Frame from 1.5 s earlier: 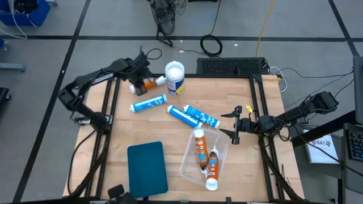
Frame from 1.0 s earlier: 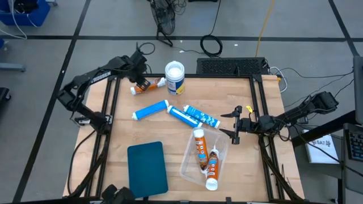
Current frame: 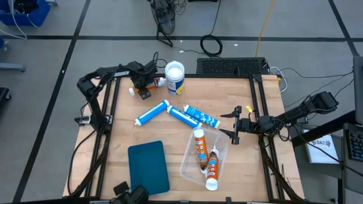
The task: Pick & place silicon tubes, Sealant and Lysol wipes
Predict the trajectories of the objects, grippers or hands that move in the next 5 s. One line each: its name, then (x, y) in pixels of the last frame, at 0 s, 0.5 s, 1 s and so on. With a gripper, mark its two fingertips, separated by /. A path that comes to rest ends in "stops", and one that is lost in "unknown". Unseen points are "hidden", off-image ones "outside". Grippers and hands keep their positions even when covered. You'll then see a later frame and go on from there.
orange sealant tube: (147, 87) (159, 93) (171, 99) (181, 105) (185, 109) (189, 113) (192, 113) (205, 118) (217, 127) (220, 142) (212, 153)
robot's left gripper: (138, 88)/(141, 93) (140, 81)/(143, 87) (154, 85)/(157, 93) (183, 103)/(182, 112) (186, 106)/(185, 115) (186, 107)/(185, 116) (185, 107)/(185, 117) (162, 99)/(161, 113) (156, 100)/(154, 115) (156, 98)/(157, 110) (156, 98)/(157, 111)
robot's right gripper: (218, 128)/(219, 116) (218, 128)/(219, 116) (219, 125)/(220, 113) (206, 118)/(208, 105) (190, 119)/(191, 105) (184, 120)/(184, 107) (183, 117)/(184, 107) (197, 124)/(196, 114) (213, 134)/(213, 123) (218, 153)/(216, 142) (206, 156)/(205, 145)

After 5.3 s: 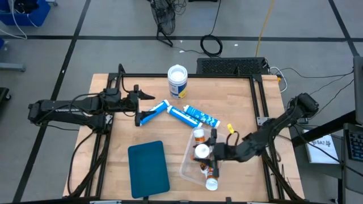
orange sealant tube: (201, 153) (198, 159) (194, 165) (192, 168) (194, 170) (194, 169) (192, 165) stops
robot's right gripper: (193, 158)/(193, 147) (191, 165)/(191, 155) (188, 173)/(188, 164) (185, 175)/(185, 166) (185, 180)/(185, 162) (188, 155)/(195, 139) (188, 149)/(195, 134) (189, 153)/(195, 138) (192, 160)/(197, 144) (201, 163)/(205, 145) (203, 151)/(207, 134)

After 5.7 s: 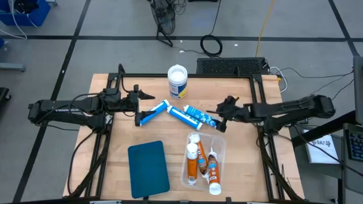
blue silicone tube: (184, 117) (184, 117) (184, 117) (184, 117) (184, 118) (183, 118) (183, 119) (181, 121) (179, 124) stops
blue silicone tube: (202, 116) (202, 116) (202, 116) (203, 115) (202, 114) (199, 111) (197, 109) (198, 107) (198, 105) (199, 103) (202, 99)
robot's right gripper: (211, 119)/(217, 106) (212, 128)/(216, 116) (213, 129)/(216, 118) (213, 125)/(218, 115) (214, 123)/(216, 117) (212, 115)/(215, 109) (213, 113)/(213, 113) (211, 121)/(213, 115) (204, 125)/(207, 115) (201, 119)/(205, 109) (206, 114)/(211, 105)

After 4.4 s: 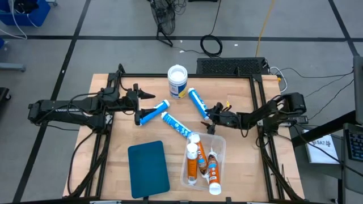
blue silicone tube: (199, 104) (201, 100) (202, 99) (201, 100) (198, 101) (198, 101) (200, 99) (200, 99) (199, 101) (200, 101) (207, 96)
white Lysol wipes canister: (178, 82) (178, 82) (178, 82) (175, 82) (170, 84) stops
robot's left gripper: (156, 97)/(158, 109) (156, 97)/(158, 109) (156, 97)/(158, 109) (156, 97)/(158, 109) (156, 97)/(158, 109) (156, 98)/(158, 109) (156, 97)/(158, 108) (157, 95)/(160, 107) (162, 97)/(165, 107) (159, 96)/(163, 107) (157, 98)/(161, 109)
robot's right gripper: (200, 121)/(204, 111) (205, 114)/(211, 105) (203, 111)/(208, 103) (205, 112)/(211, 104) (204, 111)/(208, 104) (204, 110)/(208, 104) (207, 104)/(210, 100) (211, 103)/(211, 102) (201, 105)/(203, 97) (191, 107)/(197, 100) (200, 105)/(206, 98)

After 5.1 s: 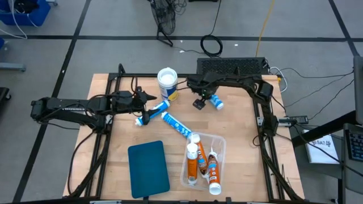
blue silicone tube: (209, 95) (220, 91) (218, 91) (217, 91) (213, 90) (208, 88) (203, 95) (201, 98) (200, 98) (199, 99) (189, 101)
robot's left gripper: (158, 98)/(161, 109) (157, 98)/(161, 109) (158, 98)/(161, 108) (158, 97)/(161, 107) (158, 97)/(161, 107) (158, 98)/(161, 108) (164, 93)/(167, 104) (181, 92)/(183, 104) (200, 93)/(201, 105) (205, 95)/(206, 104) (196, 93)/(197, 102)
robot's right gripper: (204, 105)/(210, 98) (217, 91)/(222, 82) (222, 97)/(227, 89) (221, 102)/(227, 95) (220, 99)/(224, 95) (210, 91)/(213, 85) (201, 105)/(202, 98) (198, 105)/(199, 97) (197, 105)/(199, 97) (197, 106)/(199, 98) (197, 108)/(200, 95)

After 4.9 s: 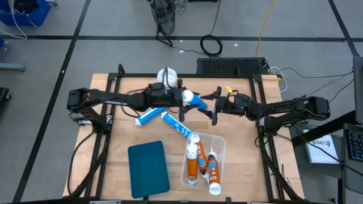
blue silicone tube: (195, 100) (163, 103) (155, 121) (149, 138) (156, 154) (161, 165) (164, 168) (164, 170) (160, 169) (156, 168) (154, 168)
teal tray: (149, 169) (149, 169) (149, 169) (149, 169) (152, 168) (154, 167) (155, 168) (156, 168) (160, 168) (163, 168) (165, 168)
robot's left gripper: (200, 95)/(201, 104) (171, 96)/(173, 105) (154, 106)/(156, 114) (155, 131)/(156, 137) (163, 151)/(165, 157) (164, 157)/(166, 161) (163, 156)/(167, 166) (163, 161)/(164, 171) (163, 159)/(161, 171) (162, 133)/(165, 141) (148, 109)/(152, 115)
robot's right gripper: (197, 107)/(199, 97) (202, 98)/(208, 85) (214, 99)/(222, 87) (216, 103)/(223, 91) stops

